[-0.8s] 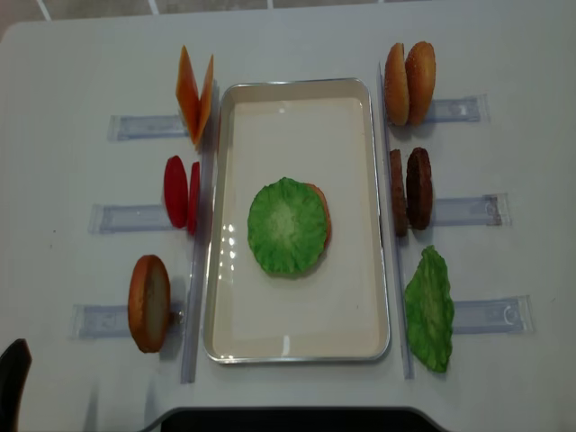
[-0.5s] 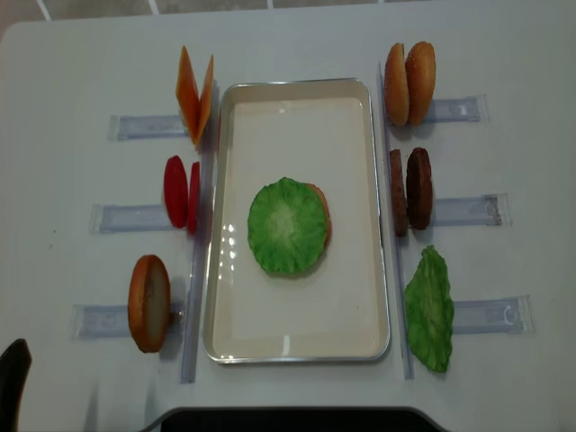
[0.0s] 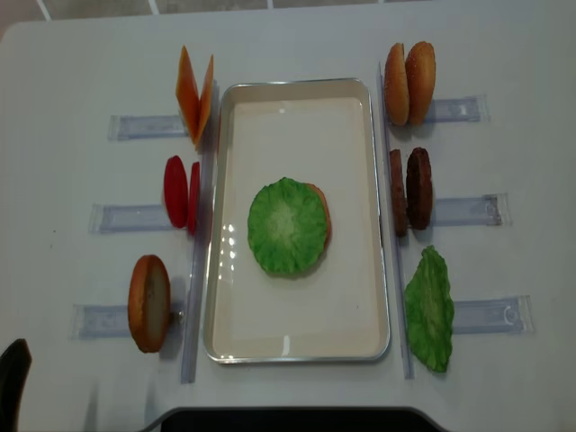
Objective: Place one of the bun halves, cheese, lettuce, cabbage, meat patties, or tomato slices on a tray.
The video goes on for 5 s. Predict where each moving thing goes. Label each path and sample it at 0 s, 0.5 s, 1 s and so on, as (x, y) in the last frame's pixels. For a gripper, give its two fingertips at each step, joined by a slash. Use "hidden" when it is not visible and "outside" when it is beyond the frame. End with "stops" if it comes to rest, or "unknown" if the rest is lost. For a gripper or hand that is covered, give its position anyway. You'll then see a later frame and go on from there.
red tomato slice: (193, 198) (193, 198) (193, 198) (193, 198) (193, 198) (193, 198) (193, 198) (193, 198) (203, 165) (259, 161) (296, 186)
black robot gripper: (23, 340)/(0, 360) (24, 338)/(0, 358) (32, 308)/(0, 329) (65, 193)/(3, 213) (117, 135)/(58, 154) (183, 147)/(126, 164) (207, 171)/(159, 183) (208, 191)/(177, 196) (211, 163)/(197, 166) (261, 161)/(255, 164) (296, 189)/(290, 192)

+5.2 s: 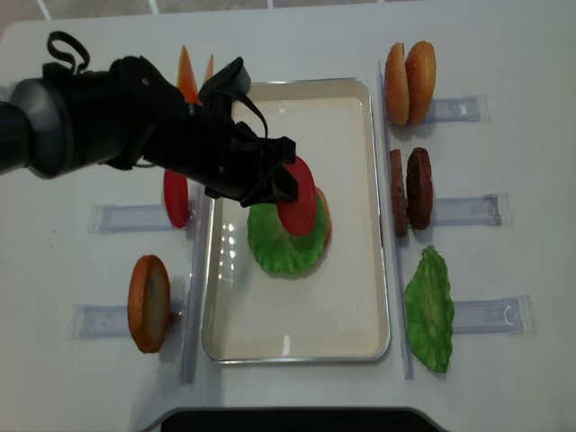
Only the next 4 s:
red tomato slice: (295, 195) (294, 204) (291, 214) (282, 223) stops
black robot gripper: (295, 198)/(290, 202) (298, 204)/(288, 209) (290, 203)/(273, 208) (246, 175)/(211, 177) (187, 127)/(143, 131) (100, 160)/(49, 162) (63, 300)/(39, 310) (37, 332)/(19, 349) (17, 338)/(0, 358)

